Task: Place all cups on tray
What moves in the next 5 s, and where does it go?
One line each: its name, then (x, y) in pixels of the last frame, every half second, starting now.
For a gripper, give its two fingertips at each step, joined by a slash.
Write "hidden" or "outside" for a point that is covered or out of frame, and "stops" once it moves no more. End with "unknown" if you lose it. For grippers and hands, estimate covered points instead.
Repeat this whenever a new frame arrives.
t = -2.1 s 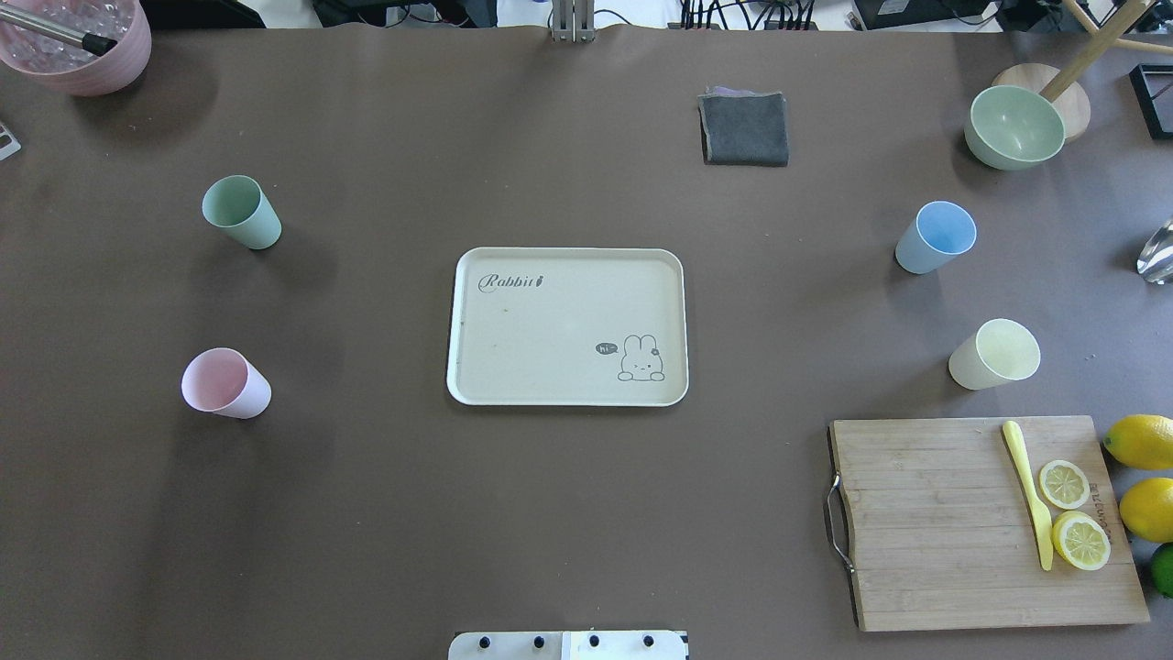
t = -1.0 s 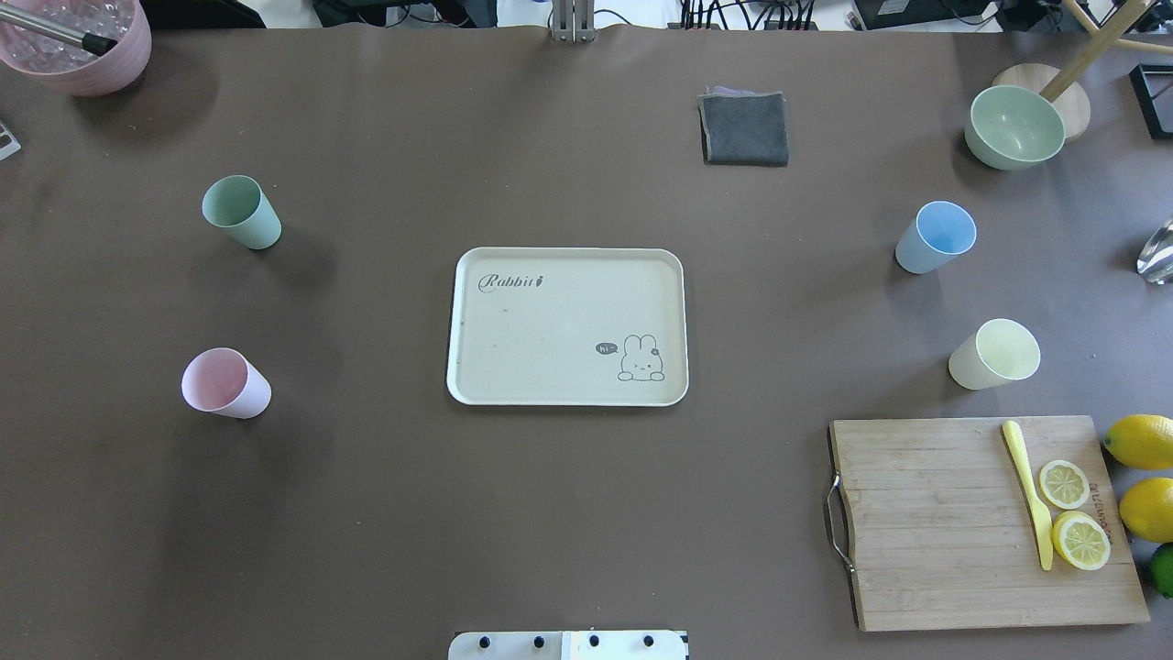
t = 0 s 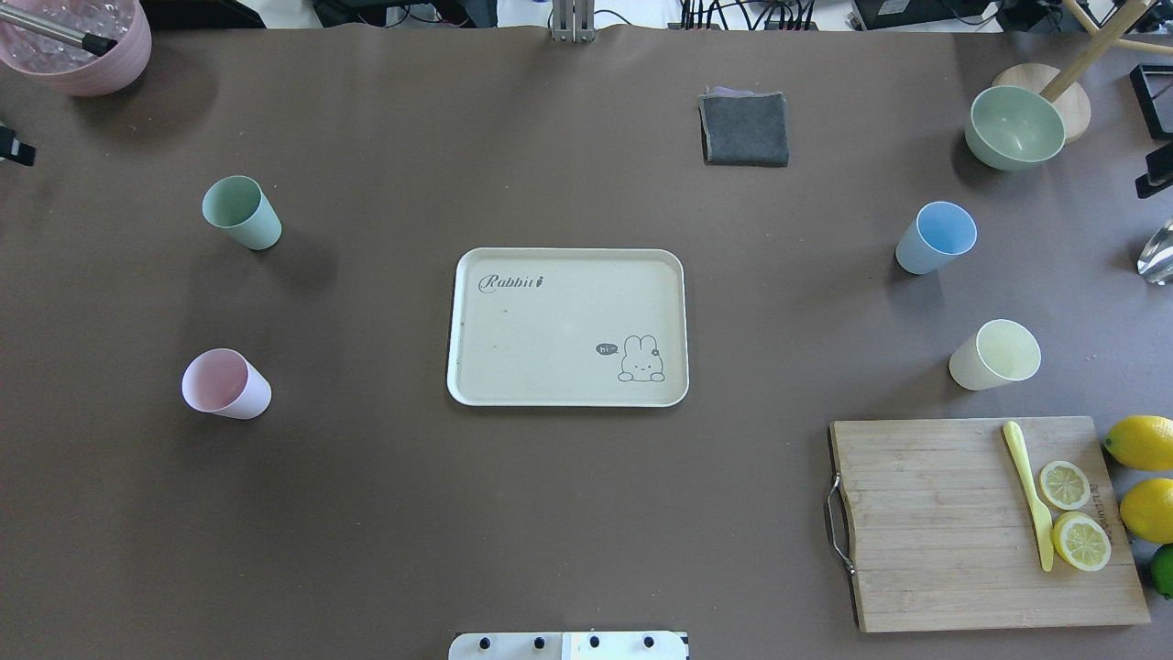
green cup: (242, 213) (242, 213) (242, 213) (253, 208) (374, 214) (464, 250) (493, 269) stops
pale yellow cup: (995, 354) (995, 354) (995, 354) (995, 354) (995, 354) (995, 354) (995, 354) (995, 354) (995, 354) (996, 355) (934, 349)
robot's left gripper: outside/(33, 158) (148, 178)/(205, 184) (203, 210)/(233, 215) (239, 202)/(241, 202) (336, 204)/(338, 204) (452, 265)/(454, 265) (468, 265)/(470, 265) (417, 209)/(476, 207) (367, 169)/(436, 170) (360, 169)/(429, 170) (353, 173)/(422, 174)
robot's right gripper: (1138, 190)/outside (1030, 197)/(1108, 199) (1021, 199)/(1098, 201) (1029, 207)/(1106, 209) (1068, 250)/(1144, 252) (1081, 267)/(1157, 270) (1081, 272)/(1156, 275) (1067, 292)/(1135, 295) (1034, 333)/(1090, 332) (1023, 357)/(1063, 356) (1002, 353)/(1006, 353)

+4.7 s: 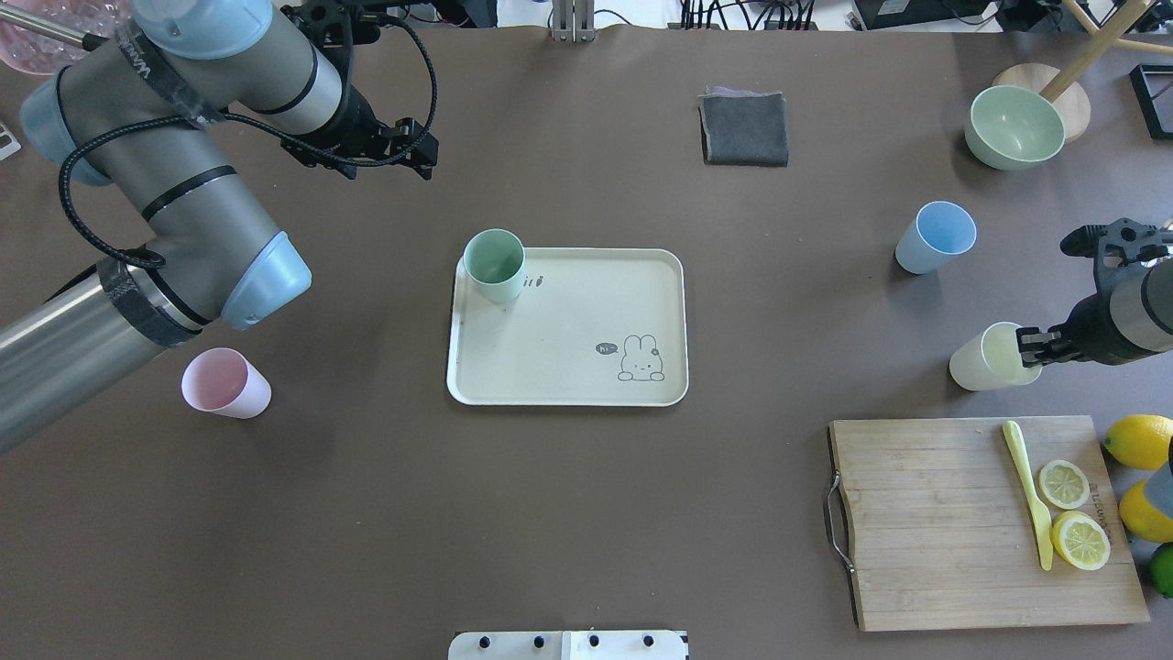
pale yellow cup: (997, 356) (898, 345) (799, 335) (702, 342) (668, 360) (646, 366) stops
pink cup: (225, 383) (225, 383) (225, 383) (225, 383) (225, 383) (225, 383) (225, 383) (225, 383) (248, 376) (284, 365) (320, 354)
robot's left gripper: (357, 171)/(426, 171) (349, 174)/(417, 176) (287, 161)/(356, 170) (225, 151)/(293, 165) (221, 152)/(289, 166) (218, 154)/(285, 167) (144, 209)/(215, 222) (105, 307)/(173, 319) (150, 360)/(215, 369) (198, 388)/(227, 393) (279, 365)/(281, 366)
robot's right gripper: (1022, 360)/(1040, 359) (972, 336)/(976, 336) (823, 300)/(827, 301) (720, 359)/(723, 360) (676, 367)/(680, 368) (654, 350)/(686, 362) (711, 260)/(782, 283) (839, 215)/(917, 226) (885, 212)/(965, 219) (900, 218)/(979, 223) (926, 218)/(1007, 219)

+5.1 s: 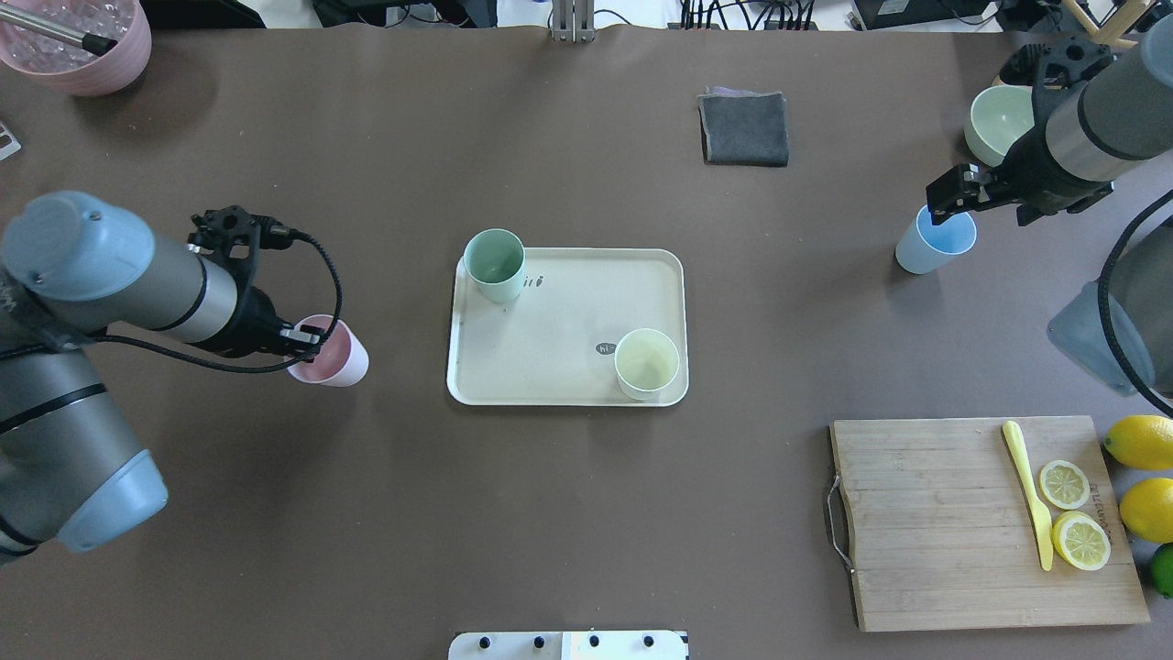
pink cup: (328, 352) (444, 343) (484, 345) stops
blue cup: (937, 236) (937, 236) (937, 236) (937, 236) (937, 236) (937, 236) (935, 236) (888, 227) (793, 242) (668, 271) (657, 279)
robot's left gripper: (308, 354)/(310, 355) (427, 347)/(429, 347) (458, 347)/(461, 348) (436, 324)/(475, 328) (337, 241)/(412, 251) (291, 215)/(366, 228) (277, 204)/(351, 219) (258, 185)/(334, 200) (240, 178)/(316, 193) (232, 179)/(308, 195) (228, 181)/(304, 197)
robot's right gripper: (935, 218)/(1016, 218) (958, 216)/(1037, 214) (954, 218)/(1028, 215) (955, 223)/(1028, 222) (950, 228)/(1017, 227) (945, 239)/(1009, 236) (940, 246)/(991, 247) (924, 239)/(926, 239) (800, 241)/(802, 242) (690, 275)/(693, 276) (653, 264)/(700, 281)

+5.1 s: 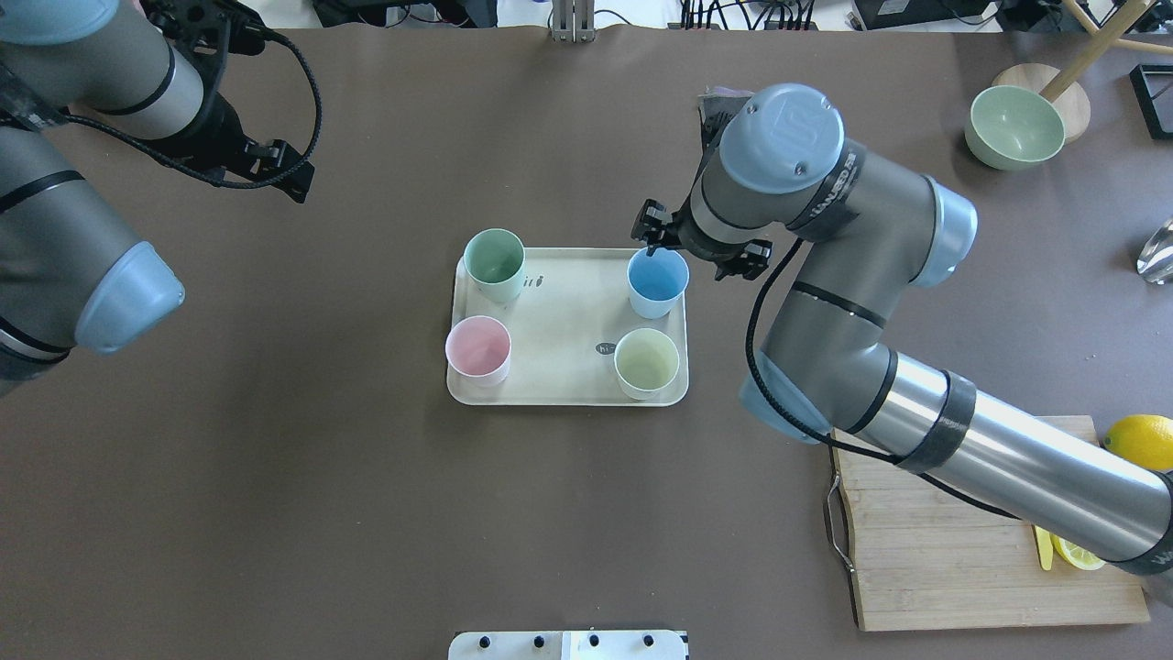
robot's left gripper: (224, 179)/(300, 194) (86, 135)/(167, 158) outside outside outside outside outside outside outside outside outside
robot's right gripper: (655, 253)/(712, 273) (782, 189)/(859, 204) (1061, 172)/(1143, 175) outside outside stops

